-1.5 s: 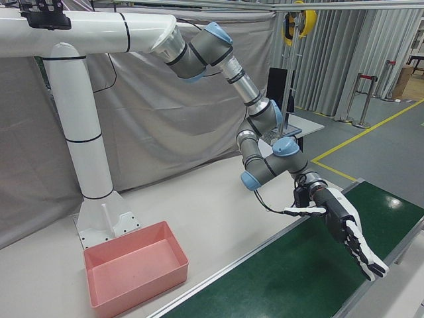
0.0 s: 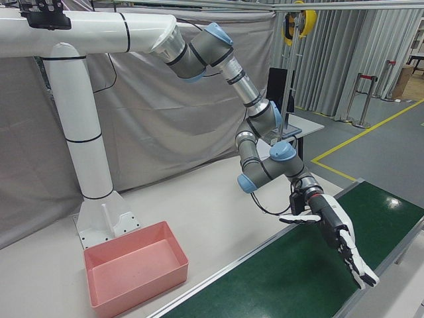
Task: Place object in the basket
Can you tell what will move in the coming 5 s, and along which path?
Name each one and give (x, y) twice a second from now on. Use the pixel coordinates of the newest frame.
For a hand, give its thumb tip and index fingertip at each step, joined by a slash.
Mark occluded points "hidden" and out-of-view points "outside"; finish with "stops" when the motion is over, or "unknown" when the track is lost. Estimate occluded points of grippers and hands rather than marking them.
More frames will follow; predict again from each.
clear bottle with yellow cap: hidden hidden hidden (173, 316) (184, 314) (193, 312) (203, 310) (212, 308) (221, 304) (230, 300) (236, 296)
five-fingered robot hand: (280, 218)/(377, 283) (276, 221)/(374, 287) (273, 223)/(370, 292) (268, 226)/(363, 298) (255, 230)/(345, 310) (243, 237)/(322, 314) (231, 245)/(299, 317) (221, 250)/(283, 317) (213, 253)/(274, 317) (210, 255)/(269, 317) (211, 263)/(259, 315)

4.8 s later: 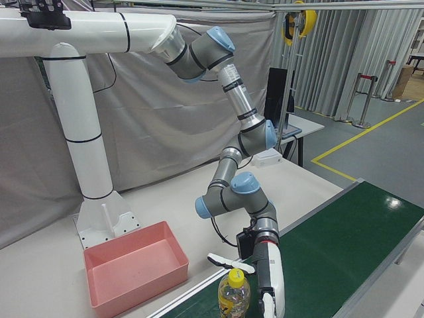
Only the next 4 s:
clear bottle with yellow cap: (234, 297) (237, 294) (240, 290) (205, 278) (173, 267) (151, 256) (130, 245) (133, 245) (142, 249)
five-fingered robot hand: (208, 256)/(266, 317) (214, 270)/(252, 311) (220, 283)/(238, 304) (185, 269)/(197, 291) (153, 254)/(160, 278) (134, 241)/(136, 266) (115, 228)/(113, 254) (119, 220)/(113, 258) (128, 214)/(119, 265)

